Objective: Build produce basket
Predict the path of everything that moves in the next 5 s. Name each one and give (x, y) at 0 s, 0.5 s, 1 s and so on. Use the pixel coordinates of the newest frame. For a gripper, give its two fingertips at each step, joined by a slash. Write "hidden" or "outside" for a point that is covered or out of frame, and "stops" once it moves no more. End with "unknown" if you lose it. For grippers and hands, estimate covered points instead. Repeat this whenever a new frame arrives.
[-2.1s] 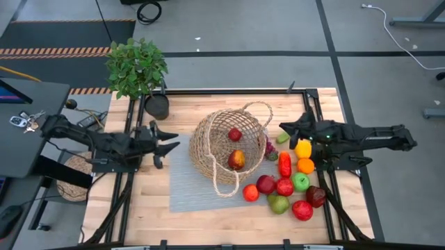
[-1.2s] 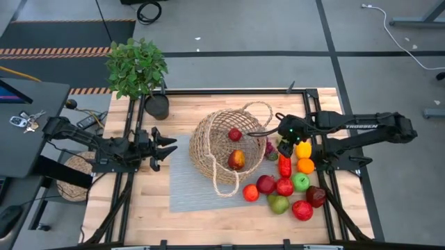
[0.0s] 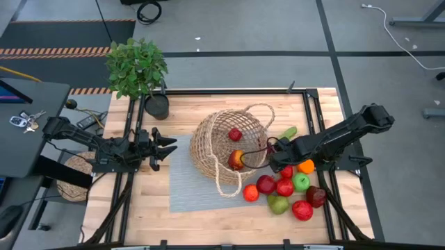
red-orange mango: (285, 165) (285, 165) (284, 159) (268, 143) (248, 134) (241, 134) (241, 131) (242, 119) (241, 111) (239, 112) (236, 113)
robot's right gripper: (279, 164)/(291, 157) (277, 166)/(288, 161) (275, 161)/(286, 158) (264, 138)/(274, 135) (239, 132)/(246, 122) (236, 136)/(242, 125) (236, 141)/(240, 125) (238, 127)/(237, 116) (237, 119)/(236, 108) (232, 118)/(236, 102) (230, 116)/(237, 105)

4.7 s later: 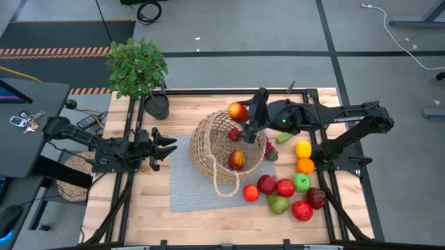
red-orange mango: (238, 112) (235, 113) (238, 144) (242, 150) (225, 140) (232, 141) (238, 143) stops
robot's right gripper: (231, 119)/(236, 104) (229, 113)/(237, 105) (238, 152)/(232, 138) (243, 158)/(234, 144) (219, 147)/(218, 133) (224, 144)/(226, 132) (234, 148)/(235, 136) (237, 145)/(239, 129) (238, 126)/(243, 107) (252, 127)/(258, 109) (270, 162)/(276, 147)

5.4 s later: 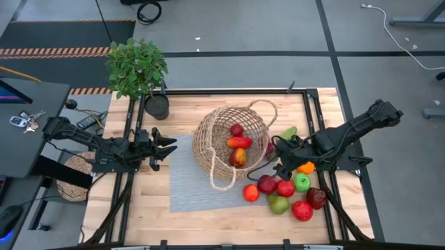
orange-red tomato: (251, 193) (251, 193) hidden hidden hidden hidden hidden (253, 187) (249, 173) (244, 160) (238, 151)
robot's right gripper: (274, 168)/(281, 154) (259, 182)/(264, 169) (241, 200)/(245, 184) (243, 197)/(251, 182) (243, 197)/(254, 182) (243, 198)/(254, 184) (245, 199)/(255, 186) (247, 194)/(256, 179) (248, 178)/(255, 160) (238, 172)/(240, 152) (233, 161)/(232, 142)

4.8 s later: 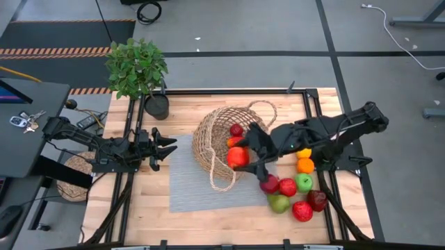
orange-red tomato: (238, 157) (238, 142) (238, 126) (240, 115) (228, 130) (231, 129) (234, 128) stops
small red plum: (236, 131) (236, 131) hidden (236, 131) (236, 131) hidden hidden (245, 135) stops
robot's right gripper: (234, 168)/(232, 148) (234, 152)/(232, 133) (235, 137)/(232, 118) (242, 124)/(232, 113) (242, 124)/(232, 113) (238, 139)/(236, 119) (250, 157)/(252, 139) (268, 181)/(274, 164) (261, 189)/(267, 175) stops

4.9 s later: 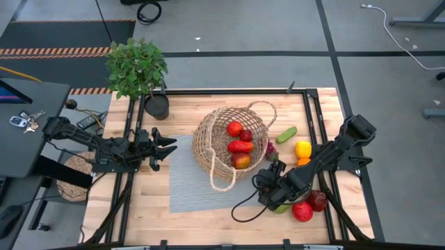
dark red onion: hidden hidden hidden hidden hidden hidden (257, 163) (243, 132) (236, 125) (229, 119) (228, 119)
robot's right gripper: (258, 188)/(264, 173) (260, 191)/(265, 174) (261, 191)/(267, 173) (264, 192)/(269, 175) (265, 188)/(269, 172) (264, 181)/(269, 163) (251, 170)/(255, 150) (235, 141)/(243, 120) (222, 126)/(227, 105) (228, 132)/(221, 115) (230, 131)/(218, 121)

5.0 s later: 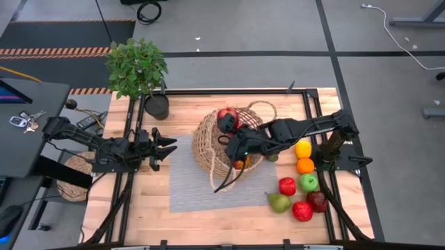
dark red onion: (228, 119) (229, 123) (238, 140) (242, 136) (242, 140) (250, 146) (254, 149) stops
robot's right gripper: (230, 131)/(218, 121) (227, 134)/(221, 118) (229, 137)/(235, 119) (234, 136)/(246, 125) (234, 148)/(243, 136) (232, 143)/(241, 128) (268, 107)/(283, 93) (279, 128)/(288, 115) (282, 147)/(285, 133) (284, 152)/(289, 137) (296, 151)/(310, 144)

